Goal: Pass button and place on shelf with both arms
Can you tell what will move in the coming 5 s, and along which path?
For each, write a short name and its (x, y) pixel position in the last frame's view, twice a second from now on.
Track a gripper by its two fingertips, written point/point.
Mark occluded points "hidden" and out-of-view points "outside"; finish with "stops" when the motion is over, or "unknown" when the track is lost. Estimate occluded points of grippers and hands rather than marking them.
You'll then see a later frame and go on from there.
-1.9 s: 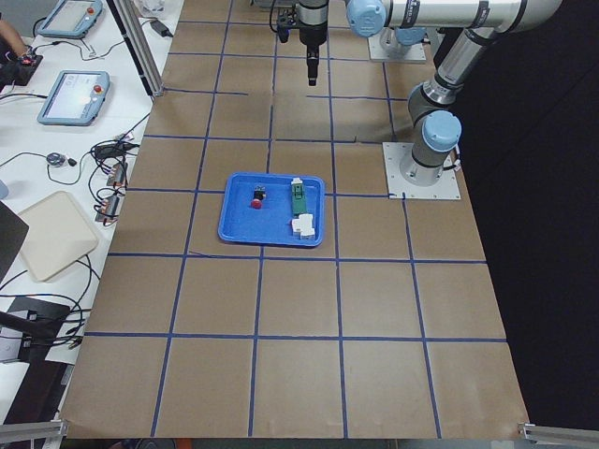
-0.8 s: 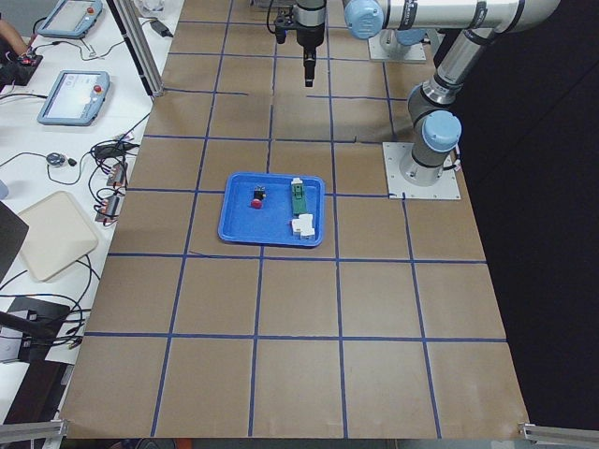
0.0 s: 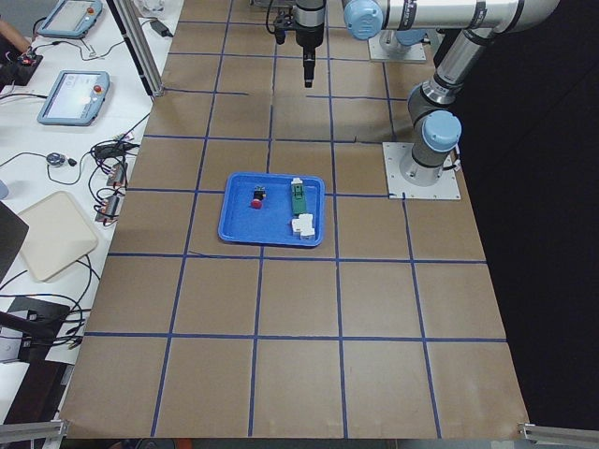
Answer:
robot's left gripper: (309, 87)/(309, 69) (307, 97)/(304, 78) (298, 142)/(286, 122) (291, 187)/(269, 170) (272, 199)/(246, 188) (268, 198)/(243, 190) (271, 200)/(245, 194) (273, 202)/(248, 198) (276, 203)/(252, 200) (272, 203)/(258, 201) (273, 201)/(263, 200)

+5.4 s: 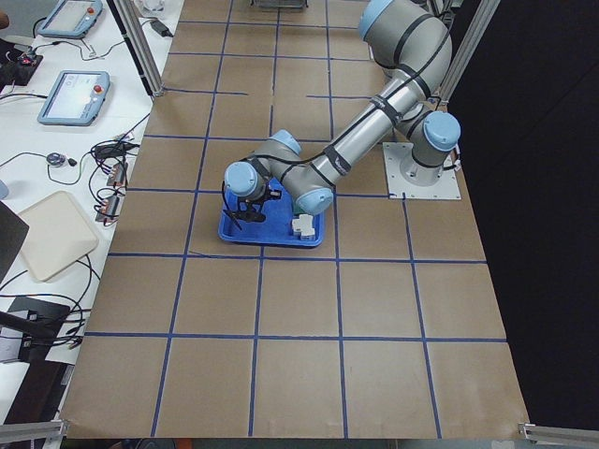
robot's left gripper: (271, 195)/(260, 194) (259, 137)/(248, 134) (266, 83)/(256, 80) (278, 51)/(268, 49) (282, 35)/(272, 32) (284, 25)/(274, 23) (285, 19)/(275, 16) (288, 16)/(278, 13) stops
robot's right gripper: outside outside outside outside outside outside outside outside (298, 1)/outside stops

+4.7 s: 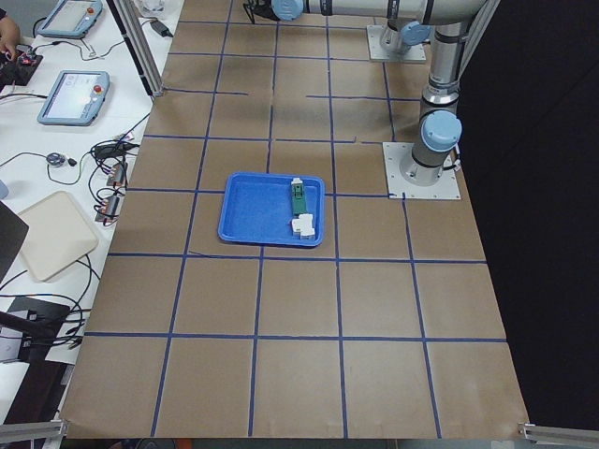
robot's left gripper: (290, 13)/(280, 10) (290, 12)/(280, 9) (290, 11)/(280, 8) (291, 11)/(280, 8) (291, 10)/(280, 7) (295, 11)/(272, 3) (278, 50)/(257, 36) (272, 82)/(259, 62) (277, 90)/(273, 70) (295, 93)/(294, 74) (295, 85)/(297, 67)
robot's right gripper: (300, 3)/(277, 2) (298, 4)/(277, 3) (298, 3)/(278, 2) (293, 6)/(282, 5) (292, 5)/(282, 5) (292, 5)/(281, 4) outside outside outside outside outside

